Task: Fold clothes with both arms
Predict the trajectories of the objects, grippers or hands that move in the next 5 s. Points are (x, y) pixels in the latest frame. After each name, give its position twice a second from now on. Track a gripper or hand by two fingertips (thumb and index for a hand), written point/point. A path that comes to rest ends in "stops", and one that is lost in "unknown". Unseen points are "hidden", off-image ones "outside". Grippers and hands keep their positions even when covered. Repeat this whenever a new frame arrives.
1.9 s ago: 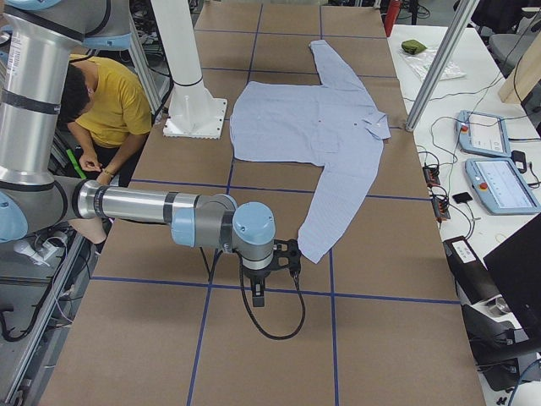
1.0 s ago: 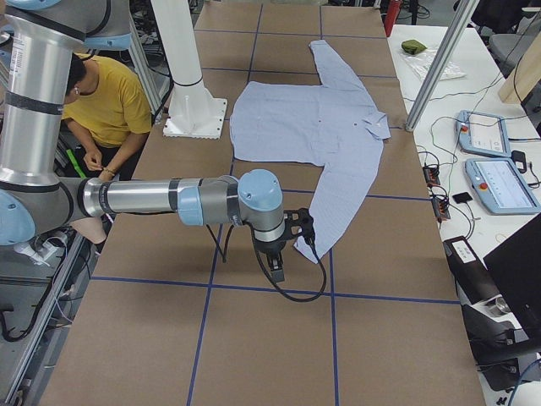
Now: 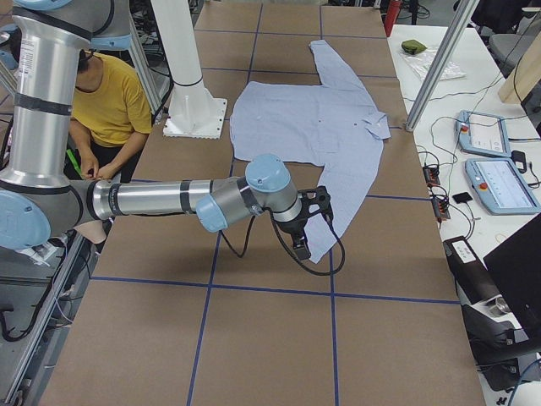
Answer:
light blue shirt: (316, 137) (316, 137) (316, 137) (316, 137) (316, 137) (316, 136) (316, 135) (316, 134) (314, 129) (312, 124) (311, 121)
hand on the left: (96, 170)/(91, 178) outside outside outside outside outside outside outside outside outside (105, 160)/(102, 167)
hand on the right: (96, 173)/(94, 179) (99, 172)/(97, 178) (103, 171)/(101, 177) (106, 169)/(104, 175) outside outside outside outside outside outside (105, 160)/(102, 168)
robot's right gripper: (302, 227)/(308, 254) (310, 224)/(308, 250) (308, 229)/(303, 251) (305, 236)/(300, 255) (304, 237)/(300, 253) (303, 241)/(301, 248) (304, 237)/(303, 238) (323, 203)/(323, 203) (346, 134)/(346, 135) (343, 94)/(343, 94) (334, 82)/(334, 82)

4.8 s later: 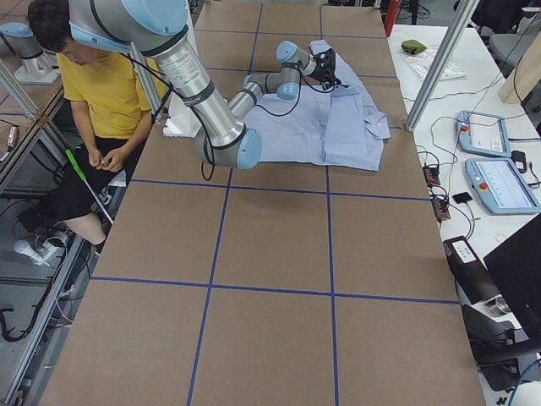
robot's left gripper: outside outside outside outside outside (328, 6)/(319, 14) (325, 23)/(319, 31) (319, 31)/(316, 37) (315, 38)/(313, 42) (313, 42)/(312, 46) (314, 45)/(313, 45)
robot's right gripper: (339, 83)/(339, 84) (327, 86)/(327, 86) (323, 85)/(323, 87) (327, 72)/(324, 82) (351, 73)/(348, 85) (362, 88)/(362, 102) (354, 117)/(361, 135) (348, 127)/(356, 146) stops

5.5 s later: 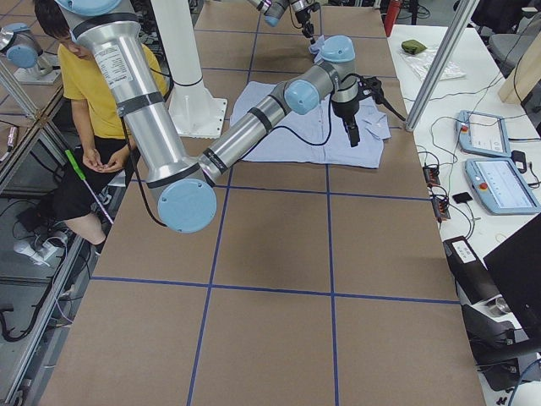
robot's left gripper: (314, 45)/(314, 45) (321, 46)/(321, 46) (328, 67)/(328, 67) (328, 89)/(328, 89) (324, 108)/(324, 108) (311, 123)/(311, 123) (308, 122)/(305, 124) (300, 98)/(294, 104) (288, 77)/(282, 82) (272, 77)/(268, 83) (264, 77)/(261, 84)
robot's right gripper: (347, 126)/(354, 146) (347, 126)/(354, 145) (346, 126)/(354, 146) (347, 127)/(354, 146) (347, 127)/(354, 146) (347, 127)/(354, 146) (343, 124)/(348, 143) (316, 116)/(316, 134) (279, 122)/(276, 139) (263, 127)/(258, 143) (262, 127)/(257, 143)

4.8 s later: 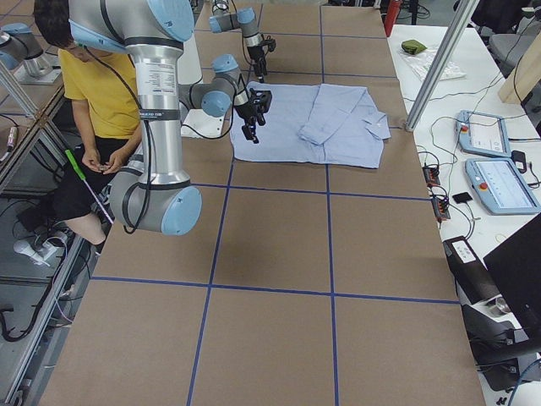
robot's left gripper: (267, 77)/(263, 84) (261, 79)/(258, 85) (257, 83)/(256, 87) (256, 83)/(254, 87) (253, 86)/(253, 86) stops
robot's right gripper: (262, 127)/(257, 143) (262, 126)/(257, 143) (261, 126)/(256, 143) (260, 127)/(256, 143) (260, 127)/(255, 143) (259, 128)/(254, 144) (255, 138)/(250, 156) (246, 148)/(242, 163) (244, 154)/(241, 164) (242, 156)/(239, 164) (240, 154)/(237, 161)

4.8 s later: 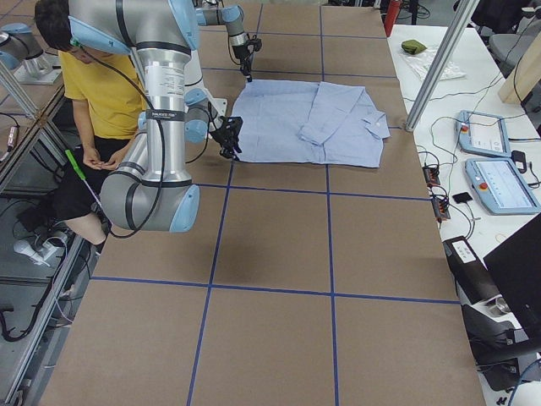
light blue shirt: (308, 124) (308, 124) (308, 124) (306, 121) (302, 118) (296, 115) (297, 116) (304, 118) (311, 121) stops
robot's left gripper: (251, 83)/(251, 83) (251, 83)/(251, 83) (251, 83)/(251, 83) (250, 81)/(250, 81) (243, 62)/(243, 62) (238, 40)/(238, 40) (274, 39)/(274, 39) (313, 45)/(313, 45) (327, 59)/(327, 59) (334, 77)/(334, 77) (337, 81)/(337, 81)
robot's right gripper: (240, 153)/(238, 161) (239, 155)/(237, 161) (237, 159)/(236, 161) (237, 158)/(236, 158) (230, 126)/(230, 126) (236, 101)/(236, 101) (267, 99)/(267, 99) (311, 112)/(311, 112) (338, 125)/(338, 126) (345, 148)/(345, 148) (348, 150)/(348, 150)

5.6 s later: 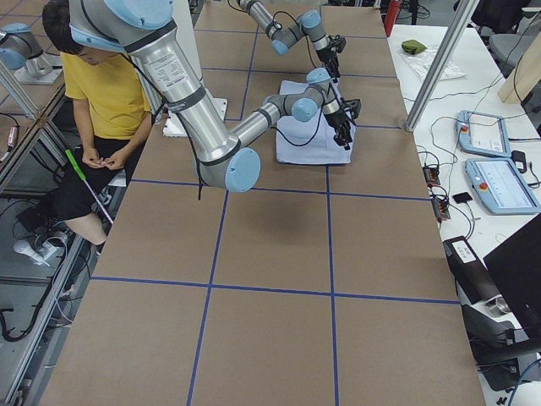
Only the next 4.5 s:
robot's left gripper: (339, 79)/(336, 83) (329, 67)/(322, 76) (314, 68)/(308, 74) (298, 76)/(293, 79) (291, 83)/(289, 84) (290, 83)/(288, 84) (288, 82)/(287, 83) (287, 83)/(287, 83) (286, 81)/(286, 81) (283, 77)/(283, 77)
robot's right gripper: (350, 143)/(348, 150) (345, 137)/(341, 152) (343, 137)/(339, 152) stops

